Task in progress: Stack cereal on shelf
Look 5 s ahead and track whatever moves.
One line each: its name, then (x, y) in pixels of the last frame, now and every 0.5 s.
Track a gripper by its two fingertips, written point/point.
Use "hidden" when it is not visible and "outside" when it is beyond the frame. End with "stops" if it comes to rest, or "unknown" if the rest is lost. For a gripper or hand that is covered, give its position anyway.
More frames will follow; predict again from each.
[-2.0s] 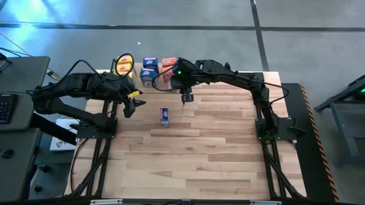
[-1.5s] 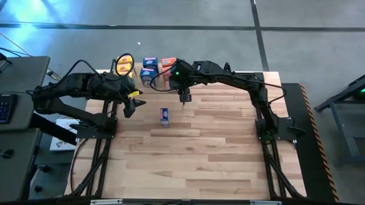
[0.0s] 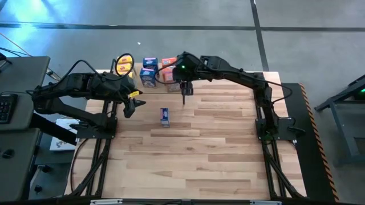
robot's left gripper: (142, 93)/(145, 102) (142, 93)/(145, 102) (142, 93)/(145, 102) (142, 93)/(145, 102) (142, 93)/(145, 102) (143, 92)/(145, 102) (146, 93)/(145, 104) (158, 99)/(154, 109) (163, 105)/(157, 113) (163, 104)/(158, 113) (168, 107)/(162, 115)
robot's right gripper: (178, 82)/(178, 71) (183, 87)/(184, 76) (180, 91)/(180, 80) (178, 91)/(179, 81) (182, 91)/(183, 81) (188, 89)/(189, 78) (196, 89)/(198, 78) (199, 91)/(201, 80) (203, 90)/(206, 78) stops

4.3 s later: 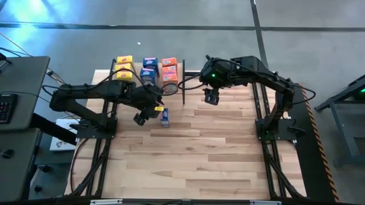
robot's left gripper: (163, 104)/(158, 113) (166, 102)/(161, 111) (168, 108)/(162, 116) (167, 109)/(161, 117) (166, 113)/(158, 119) (167, 113)/(159, 119) (168, 113)/(160, 119) (167, 112)/(160, 117) (168, 113)/(160, 117) stops

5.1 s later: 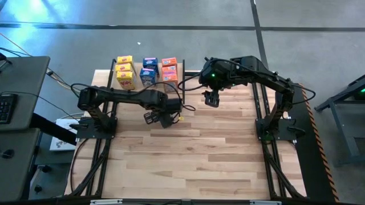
blue cereal box: hidden hidden hidden hidden (160, 111) (155, 100) (151, 89) stops
robot's left gripper: (170, 114)/(162, 117) (170, 114)/(162, 118) (168, 115)/(163, 119) (164, 115)/(160, 119) (160, 107)/(157, 112) (150, 91)/(148, 97) (146, 86)/(145, 91) stops
robot's right gripper: (202, 94)/(204, 82) (202, 94)/(204, 82) (202, 94)/(204, 82) (202, 94)/(204, 82) (203, 94)/(205, 82) (208, 91)/(210, 79) (211, 92)/(213, 80) (225, 90)/(226, 77) (230, 99)/(231, 87) (233, 107)/(234, 96) (233, 113)/(233, 103)

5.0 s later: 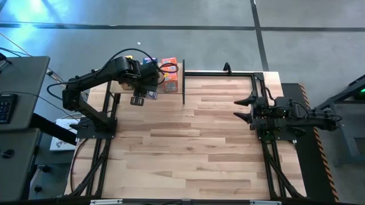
blue cereal box: (151, 89) (150, 87) (150, 85) (150, 83) stops
robot's left gripper: (146, 87)/(145, 92) (146, 86)/(145, 92) (147, 82)/(146, 88) (146, 81)/(146, 87) (147, 80)/(146, 86) (147, 80)/(146, 86) (148, 80)/(147, 86) (148, 80)/(148, 86) (149, 79)/(148, 86) (148, 77)/(148, 86) (147, 73)/(147, 83)
robot's right gripper: (233, 113)/(233, 103) (229, 118)/(230, 109) (228, 120)/(228, 111) stops

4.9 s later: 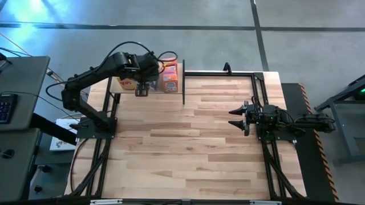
robot's left gripper: (148, 74)/(148, 84) (143, 70)/(144, 81) (142, 86)/(141, 97) (139, 98)/(138, 109) (142, 109)/(140, 120) (141, 117)/(138, 128) (143, 120)/(140, 130) (145, 118)/(143, 128) stops

